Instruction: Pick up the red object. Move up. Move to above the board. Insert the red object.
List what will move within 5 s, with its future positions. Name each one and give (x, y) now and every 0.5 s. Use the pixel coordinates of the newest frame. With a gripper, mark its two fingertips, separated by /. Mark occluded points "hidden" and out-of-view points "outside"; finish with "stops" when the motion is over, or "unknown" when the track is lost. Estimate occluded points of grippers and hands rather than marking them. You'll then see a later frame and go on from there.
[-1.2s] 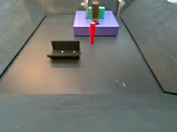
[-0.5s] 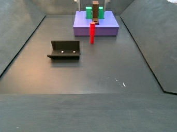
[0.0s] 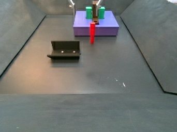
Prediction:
gripper: (75, 14)/(95, 15) (79, 20)/(98, 20) (82, 28)/(100, 29) (82, 30)/(100, 31) (82, 30)/(100, 30) (88, 30)/(95, 30) (87, 30)/(95, 30) (88, 30)/(96, 30) (88, 24)/(96, 24) outside outside

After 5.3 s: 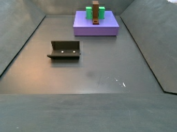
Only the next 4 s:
red peg: hidden hidden hidden (94, 6) (95, 9) (96, 12) (95, 15) (95, 17) (95, 19)
gripper: outside outside outside outside (90, 6)/(98, 6) (92, 8)/(100, 8) (91, 14)/(98, 14) (91, 15)/(99, 15) (91, 16)/(98, 16)

